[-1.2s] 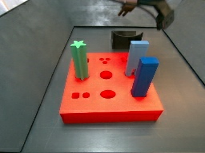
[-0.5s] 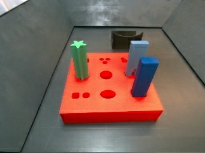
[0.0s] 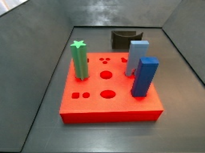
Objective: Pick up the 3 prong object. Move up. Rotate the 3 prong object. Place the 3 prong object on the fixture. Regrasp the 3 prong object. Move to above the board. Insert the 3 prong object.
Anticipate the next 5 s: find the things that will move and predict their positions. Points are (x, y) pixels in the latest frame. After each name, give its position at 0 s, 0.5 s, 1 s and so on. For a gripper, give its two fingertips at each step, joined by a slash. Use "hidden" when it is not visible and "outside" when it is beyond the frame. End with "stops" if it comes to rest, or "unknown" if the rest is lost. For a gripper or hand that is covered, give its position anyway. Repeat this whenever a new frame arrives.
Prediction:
brown three-prong object: hidden hidden hidden hidden hidden (108, 5) (107, 22) (107, 32) (106, 38) (106, 42) (106, 43)
gripper: outside outside outside outside outside (119, 2)/outside (117, 24)/(106, 20) (115, 33)/(105, 29) (113, 41)/(104, 36) (112, 45)/(104, 40) (115, 49)/(107, 44)

